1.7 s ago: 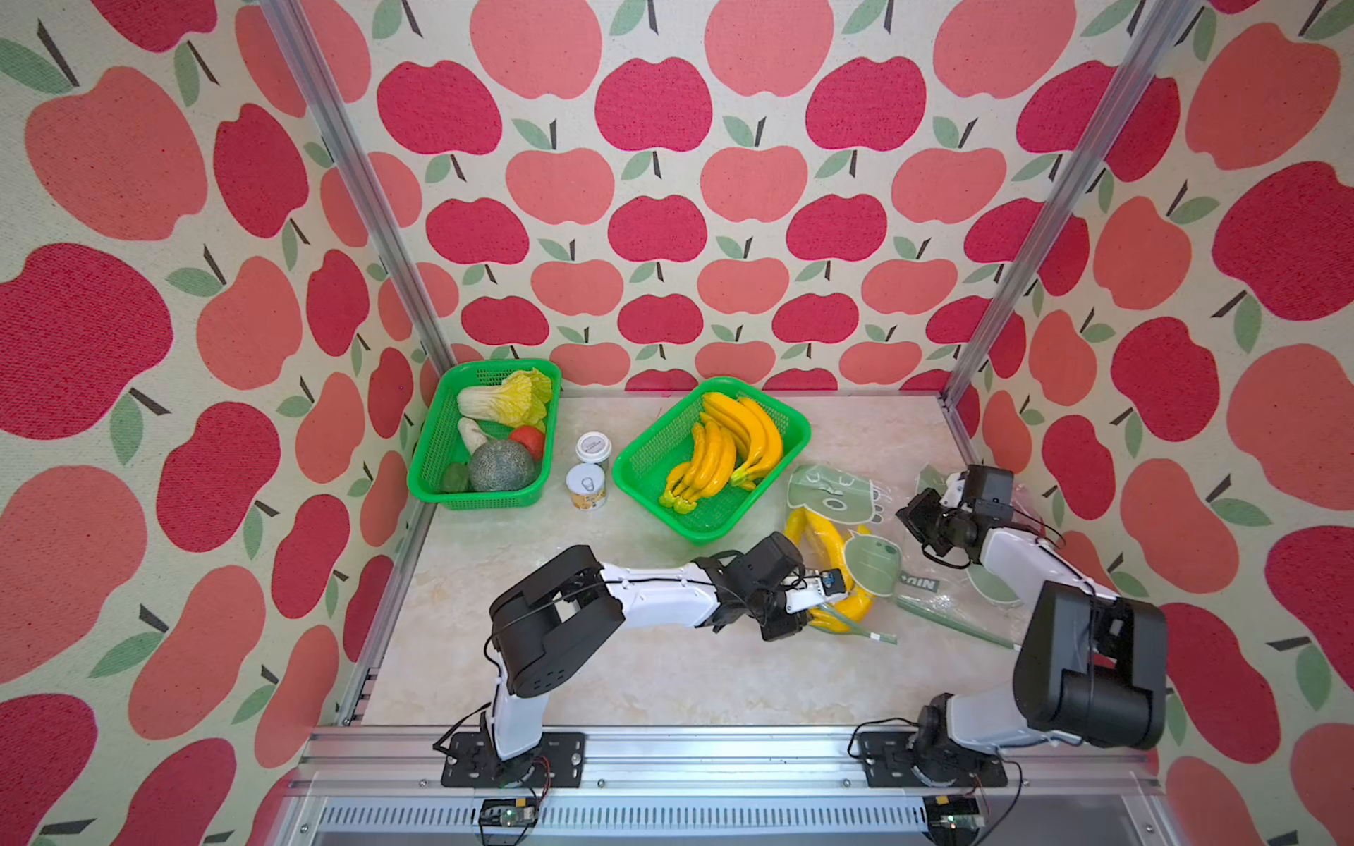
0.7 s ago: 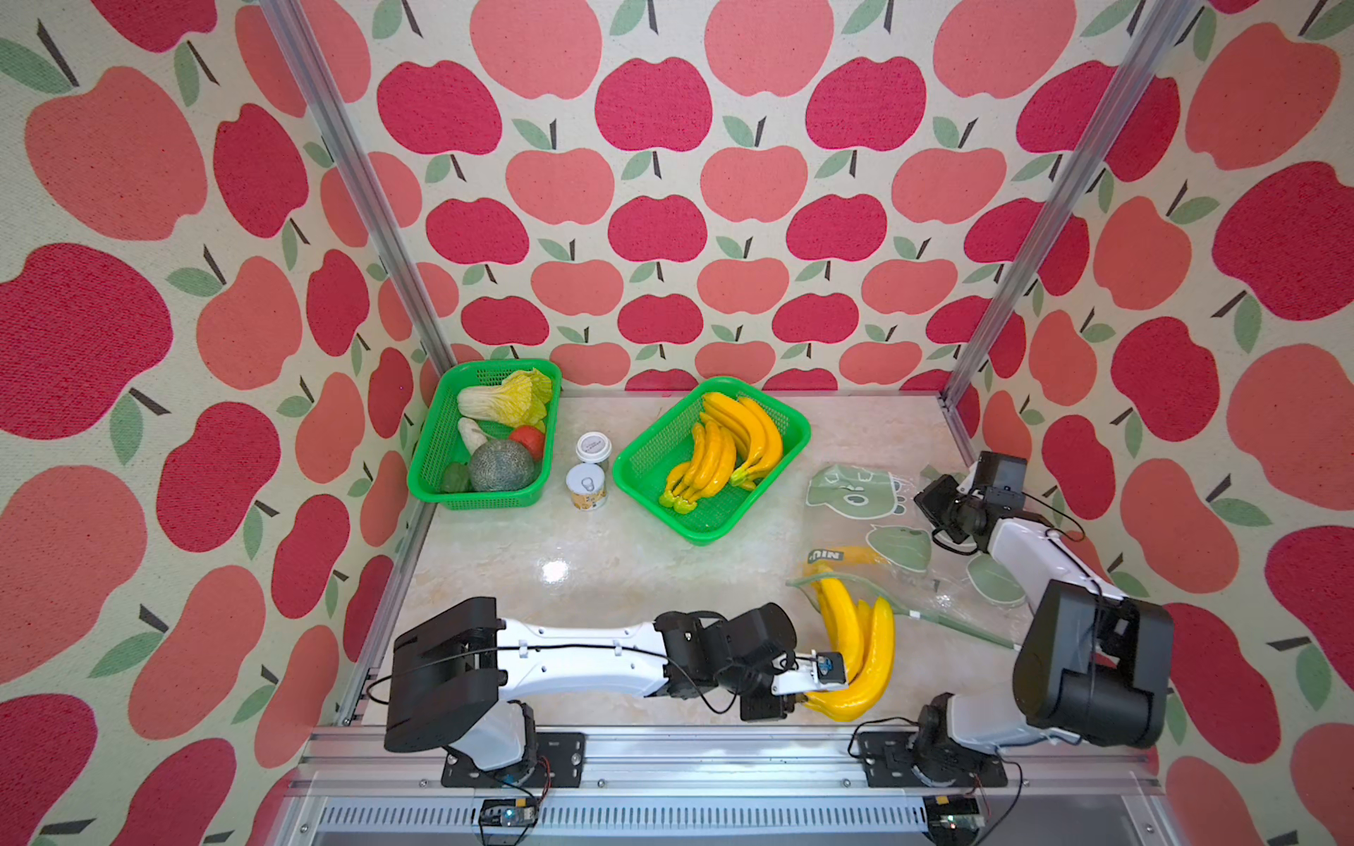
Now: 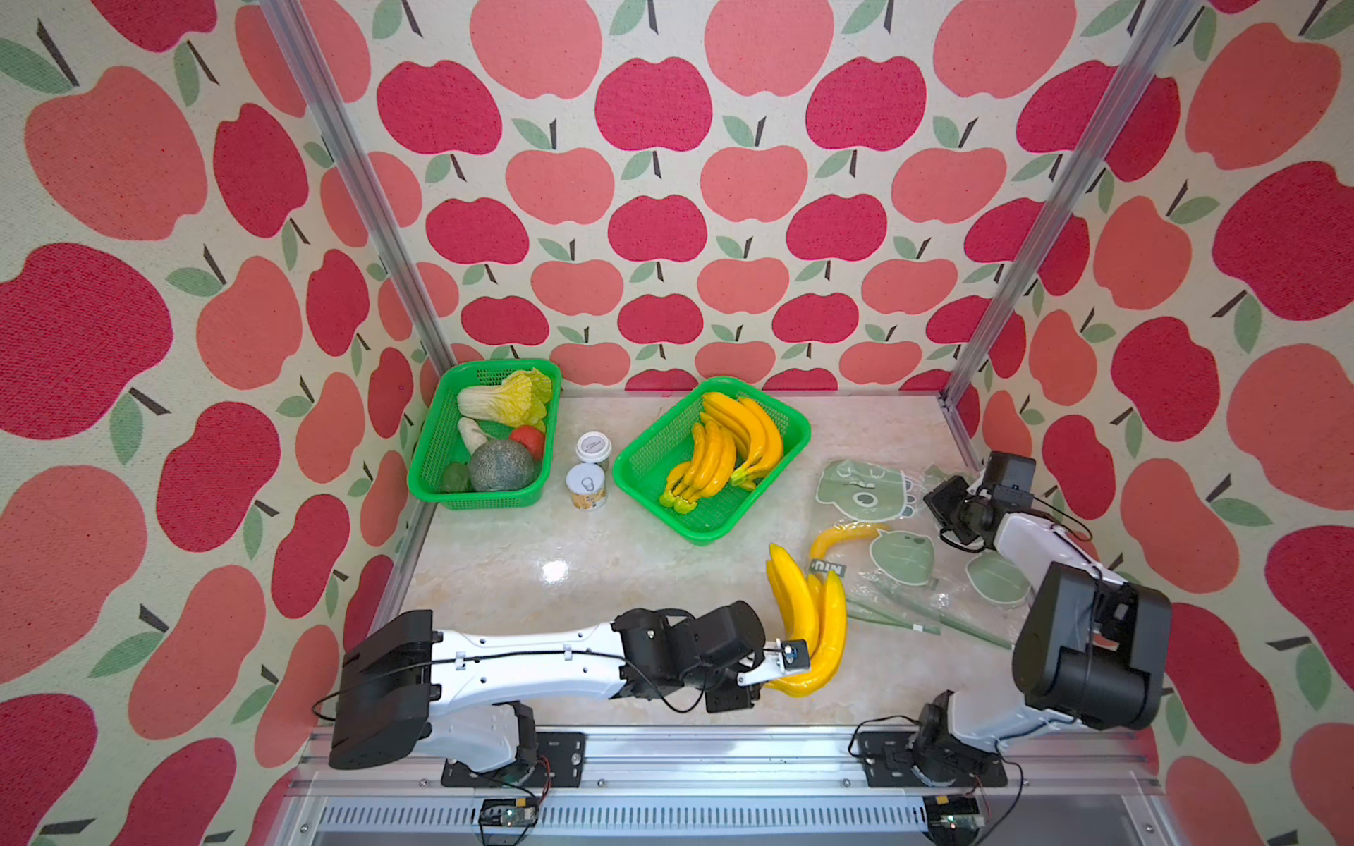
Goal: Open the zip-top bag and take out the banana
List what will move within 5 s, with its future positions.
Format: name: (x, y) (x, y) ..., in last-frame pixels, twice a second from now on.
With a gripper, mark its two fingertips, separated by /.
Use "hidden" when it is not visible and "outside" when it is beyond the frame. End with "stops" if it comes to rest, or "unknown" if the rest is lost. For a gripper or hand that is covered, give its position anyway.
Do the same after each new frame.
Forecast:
pair of large yellow bananas: (806, 622) (738, 475) (683, 422) (655, 433) (648, 451) (645, 470) stops
robot's left gripper: (761, 668)/(763, 678) (740, 507)/(744, 515) (668, 479)/(673, 485) (669, 479)/(677, 488) (671, 484)/(689, 501) (716, 494)/(735, 519) (795, 601)/(803, 625) (809, 599)/(824, 625) (785, 552)/(806, 575) (775, 516)/(800, 534) (777, 534)/(780, 535)
robot's right gripper: (932, 501)/(933, 502) (929, 510)/(929, 511) (926, 514)/(927, 514) (925, 515)/(925, 516) (925, 515)/(925, 516) (926, 513)/(927, 514) (926, 513)/(927, 514) (920, 523)/(920, 524) (911, 533)/(912, 533) stops

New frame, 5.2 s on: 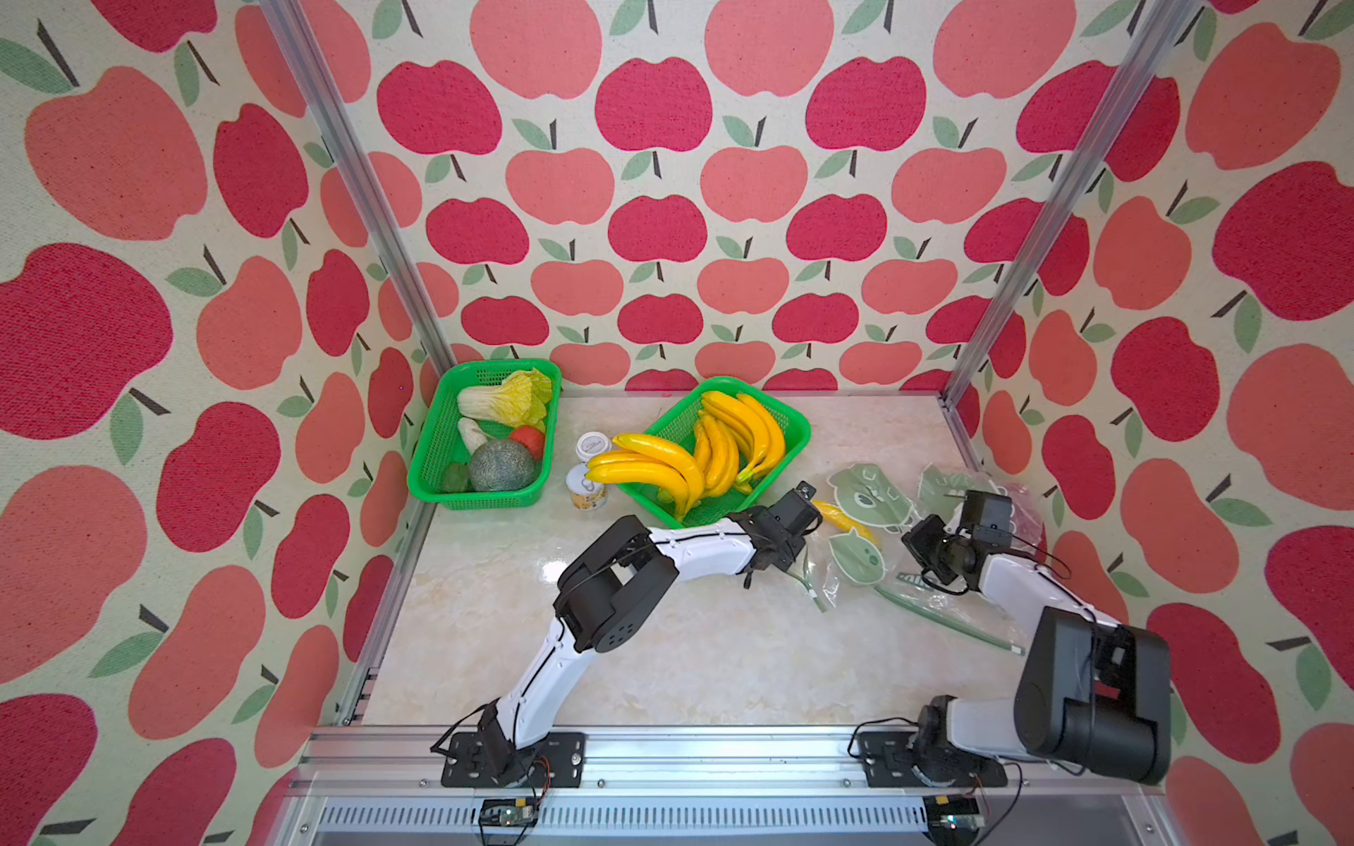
single yellow banana: (842, 518) (832, 535) (830, 561) (826, 583) (801, 571) (783, 495) (744, 394) (751, 398) stops
clear zip-top bag with green print: (853, 533) (850, 540) (850, 541) (865, 536) (886, 544) (876, 560) (869, 569) stops
robot's left gripper: (777, 534)/(778, 535) (762, 555)/(763, 555) (763, 583)/(764, 584) (759, 611)/(759, 611) (727, 591)/(728, 591) (713, 502)/(714, 502) (679, 421)/(679, 421) (703, 411)/(703, 411) (692, 421)/(714, 432) (667, 450)/(707, 460) (630, 481)/(667, 476)
robot's right gripper: (908, 540)/(908, 541) (921, 525)/(921, 526) (917, 501)/(917, 502) (943, 507)/(943, 508) (960, 507)/(960, 508) (961, 530)/(961, 531) (956, 537)/(956, 538) stops

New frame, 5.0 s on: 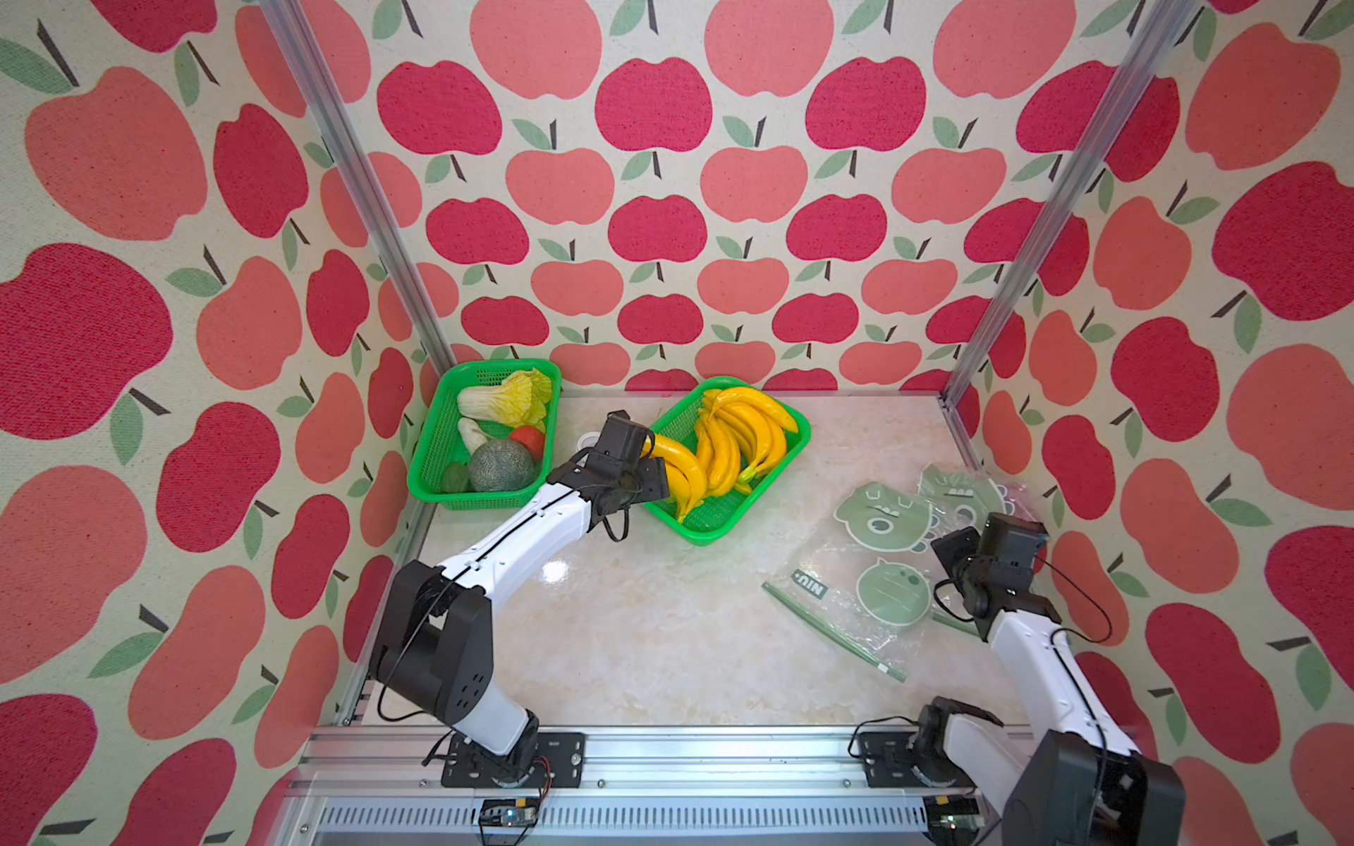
pair of large yellow bananas: (660, 470) (682, 455) (692, 459) (693, 462) (687, 463) stops
clear zip-top bag with green print: (865, 573) (863, 575) (863, 575) (879, 568) (908, 554) (938, 541) (937, 541) (928, 546) (941, 561) (954, 568) (945, 573)
robot's left gripper: (626, 483)/(664, 477) (666, 447)/(698, 448) (691, 461)/(707, 464) (675, 469)/(700, 474) (665, 451)/(700, 461) (646, 472)/(683, 485) (620, 476)/(659, 487) (546, 503)/(600, 503) (521, 524)/(575, 516) (504, 529)/(559, 517) (520, 524)/(571, 524)
robot's right gripper: (950, 543)/(951, 544) (948, 545)/(949, 546) (946, 547)/(947, 548) (946, 546)/(947, 547) (957, 506)/(957, 506) (1016, 479)/(1019, 481) (1015, 478)/(1051, 500) (892, 469)/(930, 486) (937, 520)/(966, 550) (923, 472)/(965, 505) (881, 521)/(928, 536)

